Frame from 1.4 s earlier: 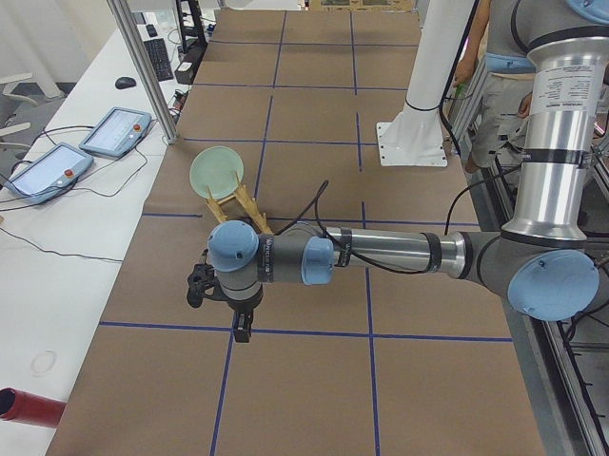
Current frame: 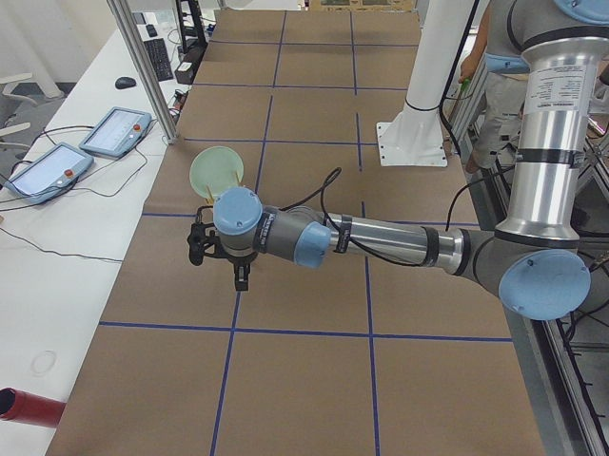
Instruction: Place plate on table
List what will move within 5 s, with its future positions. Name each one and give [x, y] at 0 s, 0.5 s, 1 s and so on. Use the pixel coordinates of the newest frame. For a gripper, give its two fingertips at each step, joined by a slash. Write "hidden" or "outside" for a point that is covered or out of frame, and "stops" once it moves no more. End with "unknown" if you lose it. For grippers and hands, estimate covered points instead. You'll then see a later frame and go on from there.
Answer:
pale green plate: [216, 172] [216, 172] [216, 172] [216, 172] [216, 172] [219, 150] [223, 125] [256, 139] [291, 155] [308, 167] [306, 173]
black robot gripper: [242, 291]/[242, 284] [224, 226]/[225, 219] [222, 203]/[223, 196] [221, 184]/[222, 178] [220, 166]/[221, 159] [223, 137]/[223, 133] [226, 108]/[226, 105] [255, 123]/[255, 120] [285, 140]/[286, 137] [301, 152]/[302, 150] [295, 152]/[296, 149]

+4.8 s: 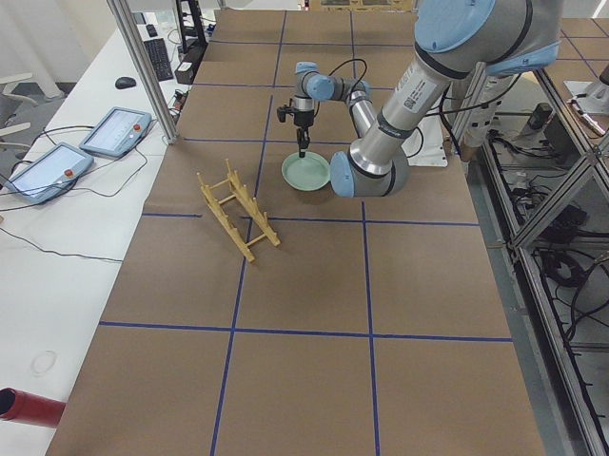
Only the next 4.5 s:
black robot gripper: [302, 157]/[303, 154] [284, 145]/[285, 140] [223, 174]/[220, 168] [207, 239]/[203, 232] [236, 331]/[236, 323] [255, 367]/[255, 359] [267, 365]/[267, 357] [277, 363]/[277, 355] [270, 363]/[271, 356] [263, 364]/[264, 356]

